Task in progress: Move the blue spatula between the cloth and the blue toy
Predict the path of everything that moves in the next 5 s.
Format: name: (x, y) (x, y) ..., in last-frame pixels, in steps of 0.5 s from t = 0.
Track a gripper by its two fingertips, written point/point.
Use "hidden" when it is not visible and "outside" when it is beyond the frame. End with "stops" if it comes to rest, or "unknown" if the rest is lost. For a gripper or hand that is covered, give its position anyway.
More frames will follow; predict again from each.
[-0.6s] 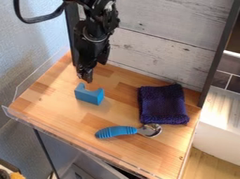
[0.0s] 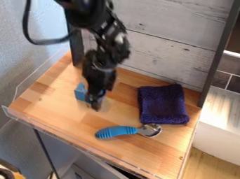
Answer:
blue-handled metal spoon: (128, 132) (129, 131) (129, 131) (130, 130) (115, 113) (95, 92) (72, 71) (50, 54) (46, 60) (51, 66) (63, 72)
black robot gripper: (96, 110)/(110, 90) (103, 119)/(114, 101) (110, 127)/(117, 113) (116, 135)/(120, 125) (101, 119)/(104, 109) (79, 96)/(84, 86) (56, 73)/(61, 64) (35, 56)/(40, 47) (33, 62)/(39, 54) (40, 68)/(46, 60) (52, 74)/(58, 67)

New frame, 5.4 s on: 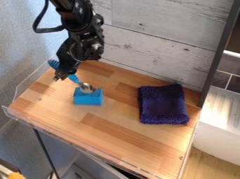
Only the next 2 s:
blue-handled metal spoon: (72, 77) (81, 87) (89, 97) (95, 108) (101, 110)
blue arch toy block: (88, 97) (89, 106) (90, 114) (89, 116) (89, 116)
black robot gripper: (62, 79)/(67, 72) (70, 89)/(76, 81) (78, 98)/(84, 90) (84, 108)/(90, 100) (90, 110)/(96, 102)

